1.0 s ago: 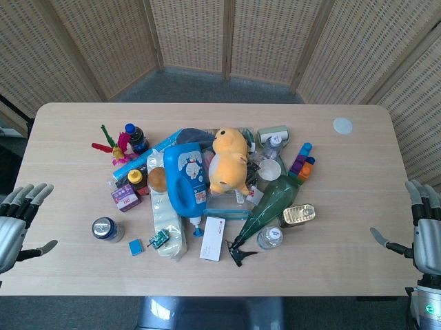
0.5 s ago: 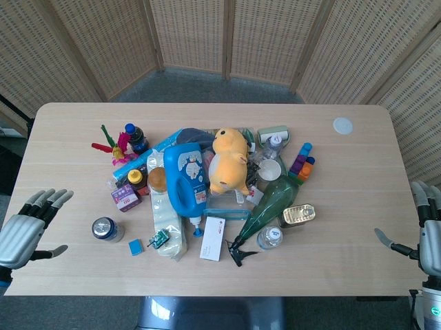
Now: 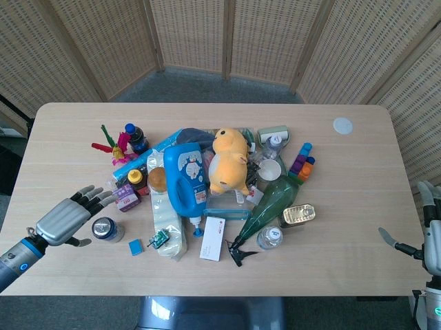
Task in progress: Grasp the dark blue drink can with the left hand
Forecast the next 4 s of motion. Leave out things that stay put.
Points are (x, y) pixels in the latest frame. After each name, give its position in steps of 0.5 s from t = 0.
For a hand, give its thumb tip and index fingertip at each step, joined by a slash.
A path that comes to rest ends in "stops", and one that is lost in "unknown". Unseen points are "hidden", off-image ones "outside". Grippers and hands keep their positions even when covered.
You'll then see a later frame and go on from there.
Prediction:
dark blue drink can: (107, 230) (107, 230) (107, 230) (107, 230) (107, 230) (107, 230) (107, 229) (109, 221) (113, 196)
left robot hand: (90, 241)/(117, 197) (94, 245)/(125, 207) (98, 247)/(130, 213) (101, 247)/(132, 213) (105, 245)/(134, 209) (108, 243)/(123, 217) (107, 242)/(119, 221) (111, 235)/(122, 214) (114, 210)/(125, 187)
right robot hand: (380, 228)/(419, 182) (382, 227)/(423, 182) (385, 226)/(426, 182) (387, 226)/(429, 182) (388, 226)/(431, 183) (389, 225)/(433, 183) (389, 225)/(433, 183) stops

